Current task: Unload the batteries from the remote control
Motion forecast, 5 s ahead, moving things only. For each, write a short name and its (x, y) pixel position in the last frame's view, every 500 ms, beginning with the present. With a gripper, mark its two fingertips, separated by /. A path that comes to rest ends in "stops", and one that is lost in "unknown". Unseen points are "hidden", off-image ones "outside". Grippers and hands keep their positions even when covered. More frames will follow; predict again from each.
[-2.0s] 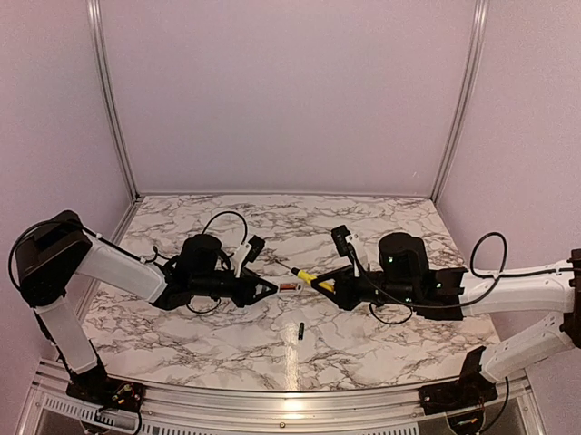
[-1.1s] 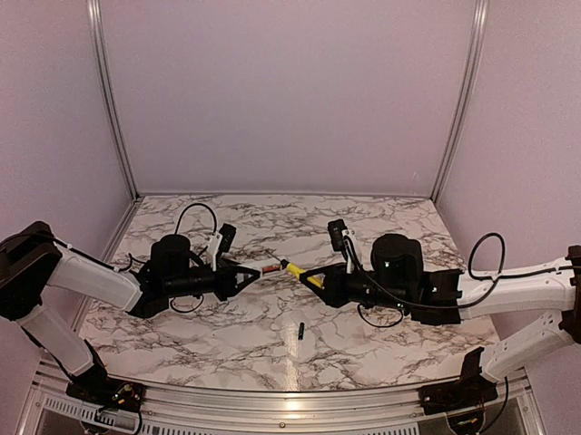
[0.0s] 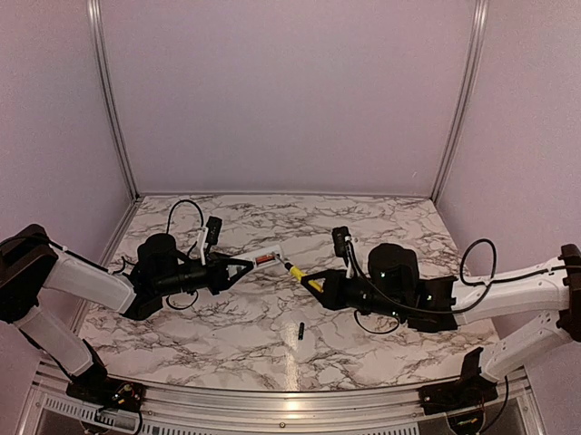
yellow screwdriver: (301, 276) (295, 281) (292, 281) (292, 280) (296, 281) (293, 280) (291, 280) (287, 278) (279, 275) (271, 275) (286, 277)
orange battery: (264, 258) (262, 258) (261, 256) (261, 255) (261, 253) (261, 254) (259, 254) (257, 254) (254, 253) (253, 253) (258, 255)
robot's right gripper: (302, 281)/(306, 281) (296, 286)/(300, 285) (294, 287)/(298, 286) (294, 287)/(298, 286) (296, 285)/(300, 284) (294, 286)/(297, 285) (293, 282)/(297, 282) (289, 281)/(293, 281) (281, 278)/(285, 277) (274, 282)/(279, 279) (288, 281)/(293, 280)

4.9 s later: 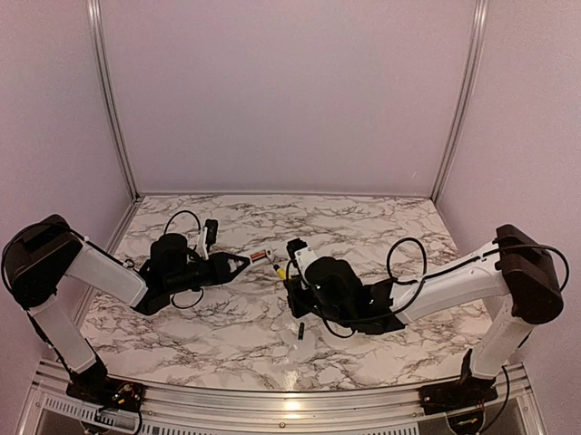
white remote control: (248, 260) (251, 256) (249, 256) (246, 253) (241, 251) (242, 250) (247, 247) (247, 231) (252, 232) (255, 241) (254, 247)
yellow screwdriver: (284, 277) (296, 275) (292, 275) (289, 271) (279, 268) (275, 265) (285, 260) (285, 245) (290, 252) (290, 261) (291, 258)
orange battery: (258, 256) (261, 250) (259, 251) (257, 246) (251, 244) (252, 242) (256, 239) (255, 220) (308, 355) (331, 391) (338, 402)
robot's left gripper: (245, 263)/(248, 262) (248, 258)/(251, 257) (246, 259)/(249, 258) (245, 255)/(248, 254) (239, 254)/(243, 252) (240, 252)/(244, 251) (246, 251)/(249, 249) (247, 235)/(249, 234) (255, 240)/(255, 238) (256, 248)/(257, 247) (255, 249)/(257, 249)
robot's right gripper: (286, 282)/(291, 280) (297, 279)/(299, 279) (293, 280)/(295, 281) (289, 275)/(291, 276) (276, 273)/(280, 272) (271, 270)/(275, 267) (286, 265)/(290, 264) (285, 250)/(287, 251) (290, 258)/(292, 257) (291, 266)/(293, 265) (289, 269)/(292, 268)

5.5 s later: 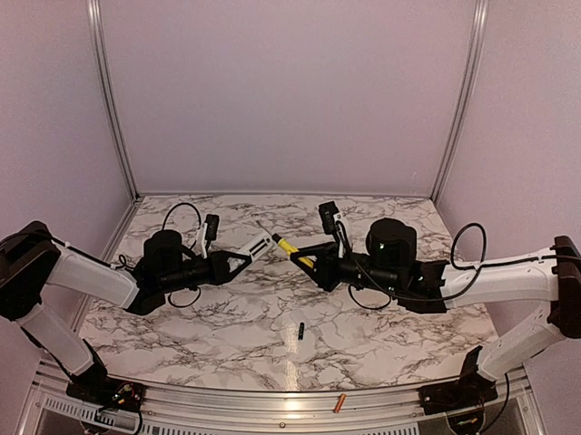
white remote control: (251, 253) (232, 262) (213, 270) (194, 274) (203, 286) (214, 294) (222, 301) stops
yellow screwdriver: (291, 250) (295, 252) (313, 255) (345, 263) (348, 271) (351, 280) (352, 288) stops
robot's left gripper: (245, 259)/(249, 259) (231, 268)/(235, 268) (209, 273)/(213, 273) (191, 279)/(196, 278) (203, 294)/(208, 293) (207, 291)/(212, 291) (205, 289)/(216, 287) (187, 278)/(211, 274) (150, 263)/(177, 257) (125, 238)/(160, 229) (103, 239)/(138, 229)
robot's right gripper: (292, 257)/(295, 255) (294, 261)/(297, 259) (312, 259)/(317, 257) (346, 267)/(351, 266) (352, 287)/(356, 286) (348, 292)/(358, 291) (341, 286)/(359, 284) (331, 278)/(364, 273) (325, 253)/(360, 245) (350, 227)/(387, 220) (392, 227)/(428, 223)

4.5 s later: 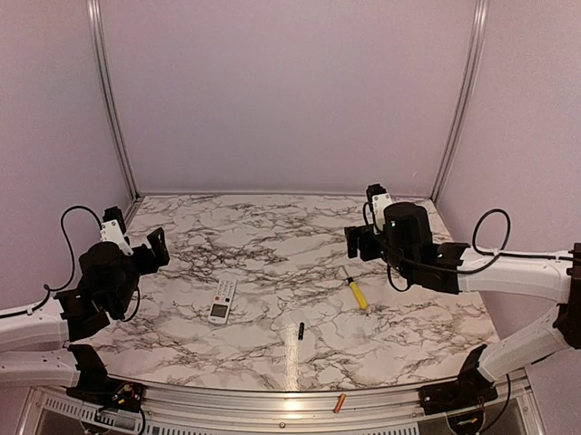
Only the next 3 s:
robot's left gripper: (127, 239)/(161, 230) (104, 239)/(140, 230) (96, 245)/(129, 236) (102, 235)/(134, 229) (104, 229)/(135, 223) (105, 235)/(136, 229) (104, 234)/(135, 228)
robot's right gripper: (346, 229)/(383, 222) (389, 225)/(425, 221) (411, 242)/(446, 237) (419, 247)/(452, 245) stops

